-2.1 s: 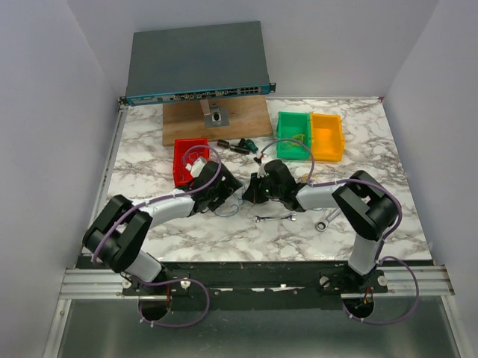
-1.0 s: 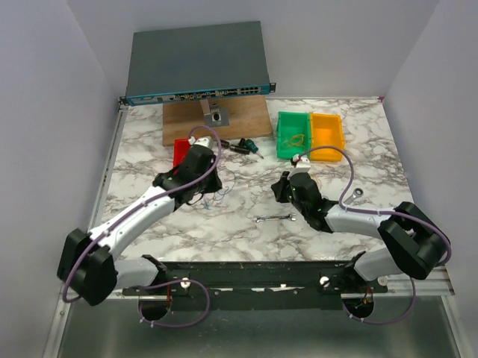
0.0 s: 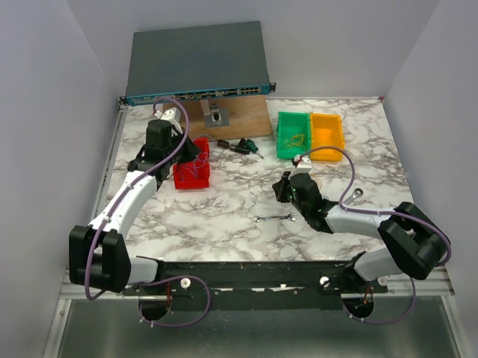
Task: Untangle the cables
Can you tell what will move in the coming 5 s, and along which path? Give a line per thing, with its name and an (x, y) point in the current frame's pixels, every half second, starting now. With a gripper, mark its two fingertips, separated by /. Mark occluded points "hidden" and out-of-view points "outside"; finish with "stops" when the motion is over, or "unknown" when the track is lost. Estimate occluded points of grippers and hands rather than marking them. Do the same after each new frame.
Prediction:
multicoloured cable tangle: (305, 188) (305, 188) (304, 189) (303, 191) (299, 193) (290, 196) (285, 199) (285, 199) (282, 201) (284, 198) (288, 196)
dark purple cable: hidden hidden hidden hidden (297, 193) (287, 196) (281, 198) (281, 198) (279, 200) (280, 197) (280, 195)
dark purple cable: hidden hidden hidden hidden (297, 193) (288, 196) (282, 199) (283, 199) (280, 201) (282, 198) (286, 196)
robot's left gripper: (199, 149)/(199, 149) (189, 167)/(192, 167) (185, 160)/(203, 154) (215, 176)/(238, 179) (235, 174)/(257, 182) (246, 176)/(265, 188) (255, 173)/(273, 183) (261, 181)/(276, 187) (261, 188)/(270, 190) (262, 194)/(270, 195) (269, 200)/(269, 200)
robot's right gripper: (274, 185)/(274, 185) (274, 185)/(274, 185) (275, 184)/(276, 184) (285, 180)/(295, 182) (308, 186)/(321, 191) (292, 190)/(292, 190) (279, 181)/(290, 185) (277, 184)/(286, 186) (275, 201)/(276, 201) (279, 195)/(280, 195) (280, 190)/(281, 190)

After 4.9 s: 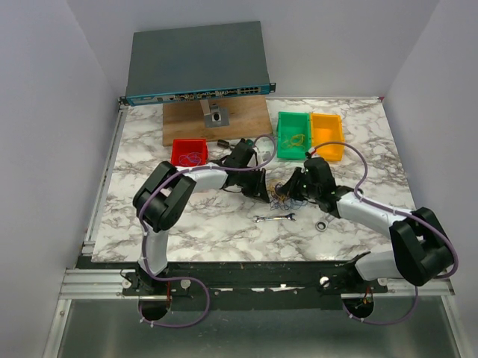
multicoloured cable tangle: (285, 197) (298, 194) (304, 192) (297, 194) (295, 196) (292, 197) (279, 193) (264, 187) (261, 181) (267, 177) (273, 172)
dark purple cable: (281, 196) (277, 190) (266, 184) (265, 182) (266, 181) (263, 179) (261, 176) (260, 172) (260, 169) (275, 170) (290, 171)
dark purple cable: (284, 197) (296, 193) (299, 190) (293, 193) (293, 196) (292, 197) (280, 191) (266, 185) (261, 178) (267, 175) (273, 172)
robot's left gripper: (269, 200)/(269, 200) (238, 183)/(238, 183) (201, 172)/(201, 172) (218, 171)/(218, 171) (223, 171)/(223, 171) (219, 166)/(220, 166) (228, 171)/(238, 173) (243, 173)/(257, 180) (249, 174)/(263, 180) (258, 177)/(259, 178) (257, 174)/(258, 174)
robot's right gripper: (280, 191)/(280, 191) (308, 186)/(308, 186) (333, 190)/(334, 190) (306, 178)/(320, 182) (275, 189)/(289, 187) (272, 190)/(273, 190) (269, 164)/(270, 164) (265, 162)/(265, 162) (257, 162)/(257, 162) (257, 160)/(257, 160) (298, 139)/(298, 139)

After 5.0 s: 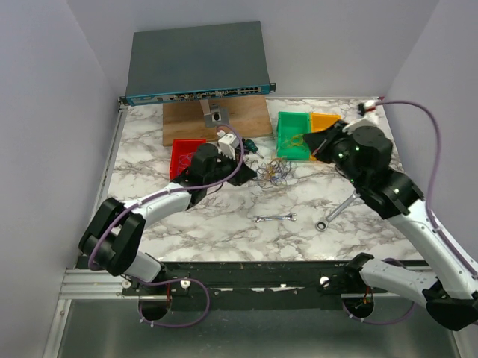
multicoloured cable tangle: (273, 172) (258, 181) (250, 183) (244, 185) (259, 182) (285, 178) (291, 180) (273, 178) (255, 176) (261, 180) (274, 184)
dark purple cable: (291, 172) (277, 172) (265, 171) (256, 170) (262, 165) (285, 165) (295, 166) (277, 160) (258, 153) (276, 154) (309, 156)
dark purple cable: (273, 172) (259, 179) (253, 180) (249, 182) (261, 180) (285, 177) (291, 177) (273, 175) (255, 173) (260, 177) (271, 181)
robot's left gripper: (255, 172)/(256, 173) (242, 176)/(242, 176) (251, 180)/(251, 180) (255, 180)/(255, 180) (246, 175)/(260, 182) (238, 173)/(254, 182) (236, 169)/(252, 177) (247, 170)/(258, 181) (253, 173)/(263, 185) (255, 174)/(255, 174) (248, 165)/(248, 165)
robot's right gripper: (306, 135)/(306, 135) (321, 128)/(331, 131) (264, 178)/(278, 174) (260, 174)/(272, 172) (270, 163)/(270, 163) (284, 151)/(284, 151) (298, 149)/(298, 149) (266, 150)/(266, 150) (260, 149)/(260, 149) (296, 137)/(296, 137) (346, 142)/(346, 142)

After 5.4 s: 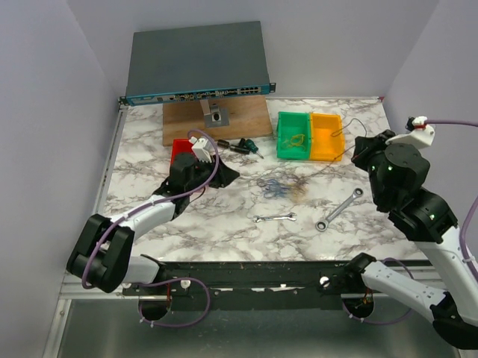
multicoloured cable tangle: (284, 188) (308, 191) (275, 195) (241, 194) (238, 188) stops
dark purple cable: (335, 157) (320, 152) (284, 144) (296, 114) (358, 91) (340, 137) (336, 98) (332, 102) (328, 119) (324, 136) (321, 140)
dark purple cable: (280, 185) (309, 190) (276, 194) (242, 192) (240, 182) stops
robot's left gripper: (233, 172)/(238, 173) (245, 176)/(256, 182) (253, 175)/(264, 186) (258, 173)/(261, 175) (232, 178)/(233, 178) (234, 173)/(237, 174) stops
robot's right gripper: (359, 138)/(359, 138) (327, 134)/(328, 134) (284, 123)/(284, 123) (299, 77)/(299, 77) (389, 79)/(389, 79) (345, 122)/(345, 122) (360, 69)/(360, 69) (365, 53)/(365, 53) (350, 89)/(350, 89) (331, 127)/(331, 128) (326, 148)/(327, 148)

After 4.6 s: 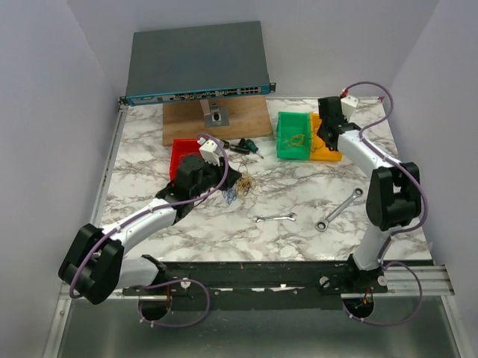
robot's left gripper: (236, 172)/(241, 173) (236, 172)/(241, 173) (237, 172)/(241, 174) (237, 172)/(241, 174) (237, 173)/(242, 174) (237, 173)/(242, 174) (234, 173)/(245, 176) (231, 177)/(243, 179) stops
robot's right gripper: (329, 134)/(330, 134) (323, 146)/(330, 149) (319, 124)/(332, 130) (307, 137)/(313, 139) (313, 136)/(313, 136) (321, 133)/(321, 133) (318, 131)/(333, 137) (269, 172)/(281, 171) (250, 187)/(256, 185) (239, 197)/(248, 190) (245, 182)/(258, 178)

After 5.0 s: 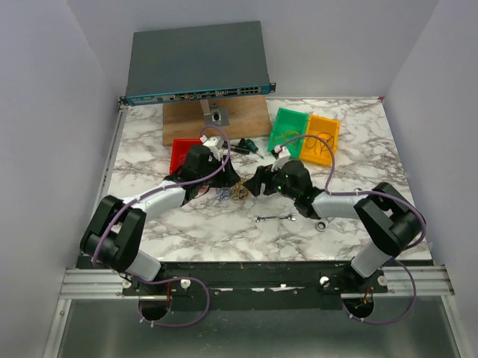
dark purple cable: (237, 187) (237, 187) (240, 183) (254, 178) (267, 172) (272, 173) (266, 184) (259, 195) (260, 199) stops
robot's left gripper: (228, 178)/(239, 178) (227, 178)/(239, 178) (224, 181)/(237, 180) (219, 179)/(234, 179) (233, 184)/(234, 184) (223, 175)/(223, 175) (224, 174)/(224, 174) (226, 175)/(226, 175) (228, 173)/(228, 173) (227, 176)/(232, 176) (232, 177)/(245, 178)
robot's right gripper: (245, 183)/(258, 178) (245, 181)/(251, 181) (252, 178)/(252, 178) (262, 173)/(262, 173) (279, 159)/(279, 159) (358, 137)/(359, 137) (329, 170)/(332, 171) (276, 191)/(294, 189) (262, 194)/(274, 190) (259, 188)/(259, 188) (260, 184)/(260, 184)

